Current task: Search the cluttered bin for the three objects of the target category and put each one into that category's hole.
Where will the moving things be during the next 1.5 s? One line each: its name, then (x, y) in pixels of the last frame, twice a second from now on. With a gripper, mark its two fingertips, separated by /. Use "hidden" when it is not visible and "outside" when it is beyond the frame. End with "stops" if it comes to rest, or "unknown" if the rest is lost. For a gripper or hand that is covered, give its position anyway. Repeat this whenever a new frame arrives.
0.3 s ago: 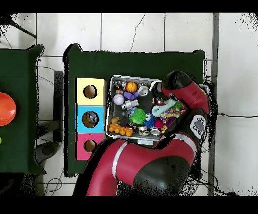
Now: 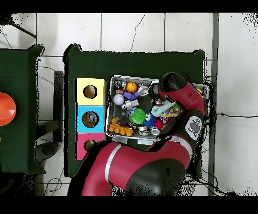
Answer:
mint green cloth: (162, 108) (161, 108) (160, 107) (156, 105)
gripper: (154, 97)/(154, 105) (157, 96)/(157, 103) (160, 90)/(160, 98) (161, 85)/(162, 93)

